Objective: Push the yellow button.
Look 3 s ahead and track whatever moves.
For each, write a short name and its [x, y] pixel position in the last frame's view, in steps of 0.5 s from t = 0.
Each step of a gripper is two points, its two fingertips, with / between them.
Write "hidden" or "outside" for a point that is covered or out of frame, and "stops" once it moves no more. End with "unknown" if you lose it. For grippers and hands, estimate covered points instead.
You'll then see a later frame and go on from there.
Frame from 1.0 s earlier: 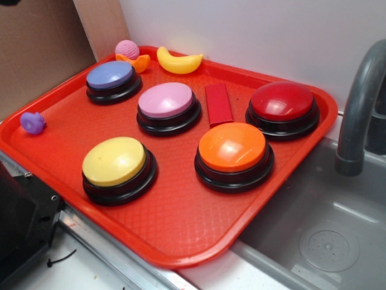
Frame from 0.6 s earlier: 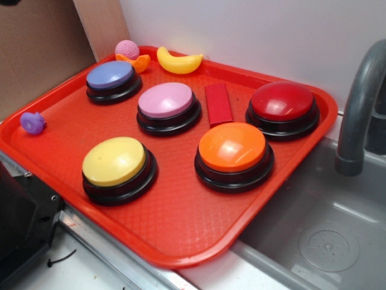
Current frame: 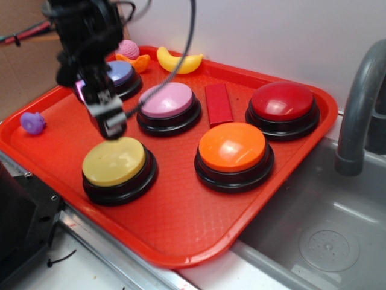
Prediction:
robot's right gripper: [97, 103]/[117, 129] [124, 143]/[141, 172] [108, 128]/[124, 158] [95, 107]/[112, 136] [92, 97]/[109, 125] [90, 89]/[107, 116] [88, 82]/[106, 109]

